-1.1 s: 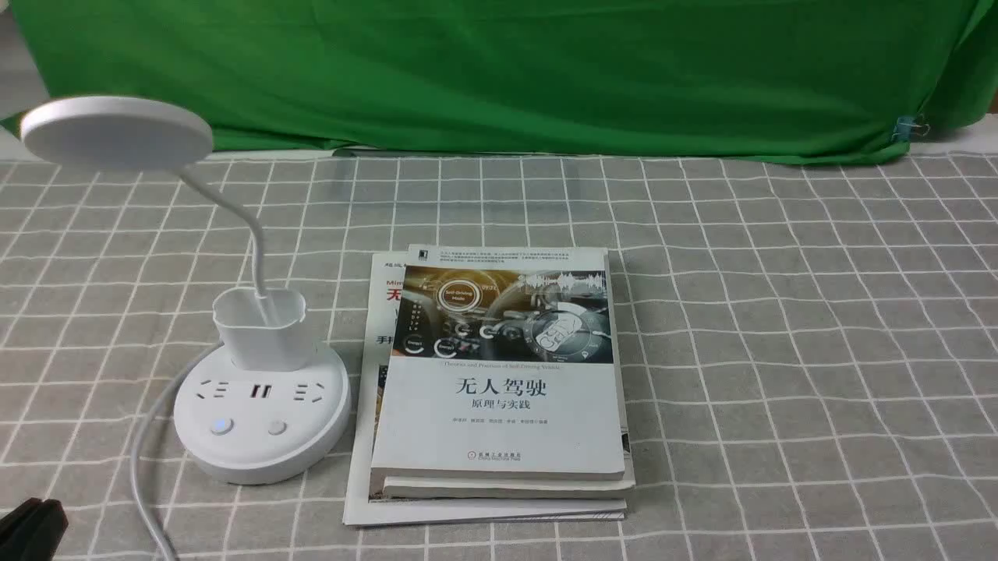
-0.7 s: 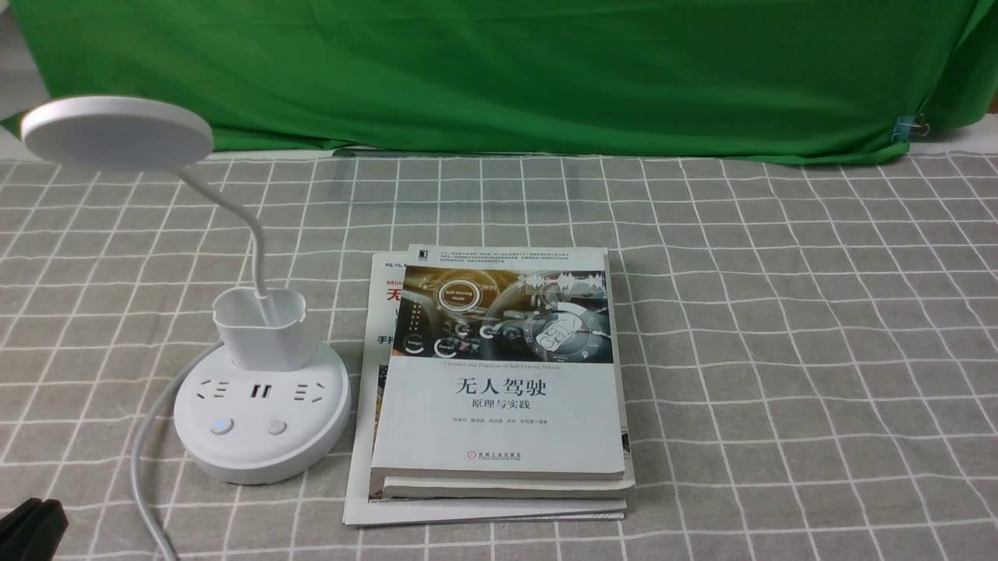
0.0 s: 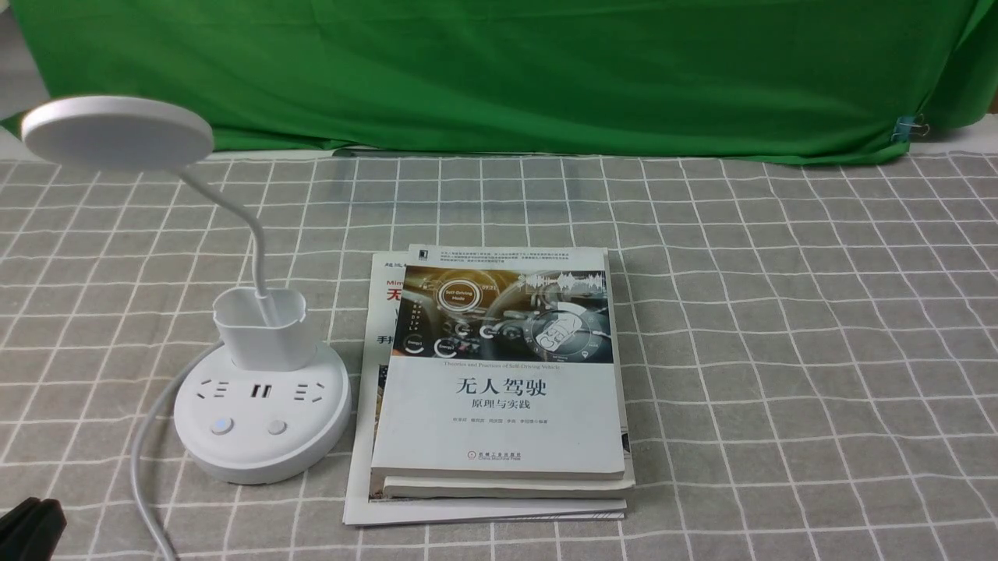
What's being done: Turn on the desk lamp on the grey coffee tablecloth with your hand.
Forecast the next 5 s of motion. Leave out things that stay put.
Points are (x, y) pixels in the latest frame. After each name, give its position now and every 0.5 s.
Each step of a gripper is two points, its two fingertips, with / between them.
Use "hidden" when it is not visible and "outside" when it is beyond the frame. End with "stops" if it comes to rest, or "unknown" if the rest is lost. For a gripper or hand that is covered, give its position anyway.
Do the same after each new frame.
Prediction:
robot's left gripper: (41, 516)/(44, 517) (10, 471)/(14, 471) outside (32, 431)/(36, 430) (110, 397)/(113, 397) (210, 435)/(213, 435) (259, 421)/(262, 422) (272, 419)/(274, 420) (284, 414)/(286, 415) (286, 412)/(288, 413) (271, 418)/(274, 419)

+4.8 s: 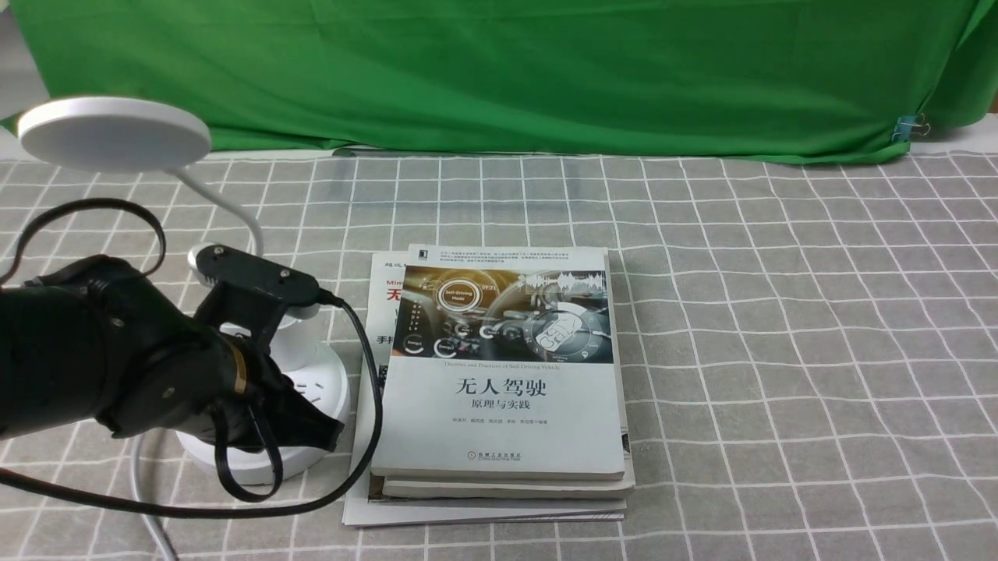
robot's left gripper: (269, 419)/(271, 420) (275, 421)/(277, 421) (278, 426)/(280, 427) (259, 410)/(261, 411) (184, 468)/(186, 469) (59, 458)/(62, 459) (22, 453)/(25, 454) (14, 421)/(18, 423) outside outside outside

